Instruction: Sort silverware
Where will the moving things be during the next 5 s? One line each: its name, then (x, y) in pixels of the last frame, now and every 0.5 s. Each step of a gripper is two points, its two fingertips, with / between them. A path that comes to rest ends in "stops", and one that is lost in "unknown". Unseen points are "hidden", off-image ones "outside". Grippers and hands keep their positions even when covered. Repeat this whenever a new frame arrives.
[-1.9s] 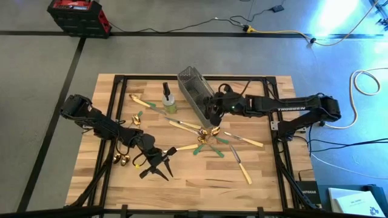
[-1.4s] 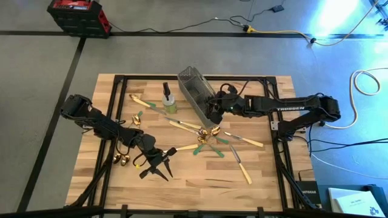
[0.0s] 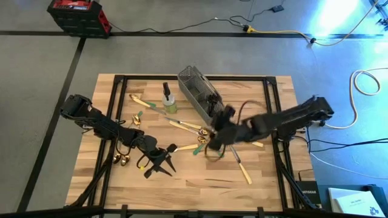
robot's left gripper: (176, 172)/(173, 175) (180, 157)/(179, 160) (179, 159)/(177, 162) (179, 159)/(177, 162) (179, 154)/(178, 158) (164, 121)/(165, 125) (158, 102)/(163, 108) (157, 97)/(164, 106) (161, 95)/(169, 104) (166, 93)/(174, 101) (170, 90)/(177, 99)
robot's right gripper: (204, 127)/(209, 117) (199, 132)/(205, 124) (198, 126)/(203, 121) (214, 121)/(216, 119) (223, 127)/(225, 126) (224, 142)/(229, 139) (220, 140)/(233, 133) stops

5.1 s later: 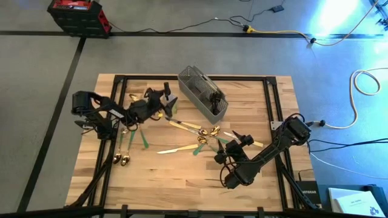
green soap pump bottle: (169, 101) (169, 101) (164, 95) (157, 88) (144, 81) (136, 78) (136, 79) (136, 80) (136, 82) stops
robot's left gripper: (170, 89)/(177, 97) (170, 90)/(174, 94) (167, 86)/(171, 90) (157, 78)/(162, 80) (141, 70)/(146, 71) (133, 68)/(139, 68) (133, 68)/(140, 69) (132, 70)/(141, 70) stops

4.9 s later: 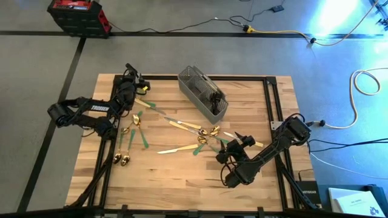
robot's left gripper: (131, 72)/(140, 73) (131, 74)/(141, 74) (127, 78)/(136, 77) (134, 84)/(144, 84) (144, 94)/(153, 98) (170, 126)/(172, 136) (175, 139)/(175, 149) (176, 136)/(176, 145) (179, 124)/(178, 134) stops

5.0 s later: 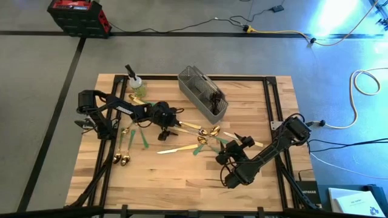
cream-handled knife: (183, 131) (183, 131) (183, 131) (183, 131) (183, 131) (180, 133) (178, 134) (177, 135) (181, 126) (187, 117) (191, 114)
robot's left gripper: (181, 127)/(178, 135) (174, 126)/(173, 134) (177, 126)/(176, 135) (180, 129)/(179, 137) (179, 129)/(178, 136) (178, 131)/(178, 133) (175, 133)/(175, 135) (168, 137)/(168, 139) (173, 129)/(173, 131) (181, 115)/(181, 118) (183, 117)/(184, 119)
robot's right gripper: (221, 142)/(234, 134) (221, 142)/(234, 134) (221, 142)/(234, 134) (221, 142)/(233, 134) (221, 142)/(233, 134) (221, 142)/(233, 134) (221, 142)/(234, 135) (221, 143)/(234, 135) (221, 143)/(233, 135) (214, 141)/(227, 132) (206, 132)/(218, 126)

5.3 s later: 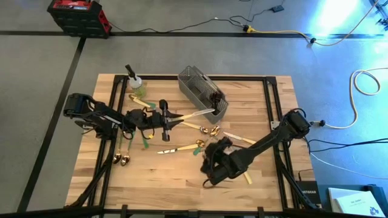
cream-handled knife: (192, 115) (192, 115) (192, 118) (191, 121) (189, 126) stops
robot's left gripper: (183, 117)/(184, 119) (183, 117)/(184, 120) (183, 118)/(183, 121) (183, 122)/(183, 125) (180, 129)/(180, 132) stops
robot's right gripper: (203, 154)/(211, 144) (186, 201)/(181, 186) (198, 165)/(197, 151) (193, 156)/(196, 142) (188, 142)/(190, 129) (184, 135)/(186, 122) (181, 132)/(183, 119) (181, 130)/(182, 122) (178, 132)/(178, 125) (178, 132)/(178, 125) (178, 130)/(178, 128)

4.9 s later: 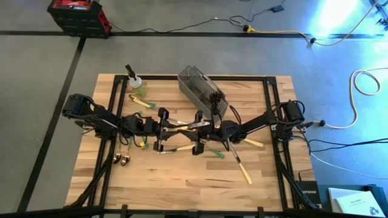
cream-handled knife: (189, 127) (189, 127) (193, 124) (197, 120) (206, 110) (207, 95) (209, 89) (204, 91) stops
robot's left gripper: (180, 129)/(180, 131) (180, 129)/(180, 132) (181, 128)/(181, 132) (182, 128)/(182, 132) (183, 129)/(183, 133) (184, 132)/(184, 135) (184, 132)/(184, 135) (185, 113)/(186, 116) (192, 100)/(194, 103) (196, 100)/(197, 103) (201, 97)/(202, 100)
robot's right gripper: (178, 130)/(178, 128) (178, 131)/(178, 129) (178, 130)/(179, 129) (183, 126)/(183, 125) (192, 110)/(192, 108) (198, 95)/(199, 94) (204, 90)/(205, 89) stops

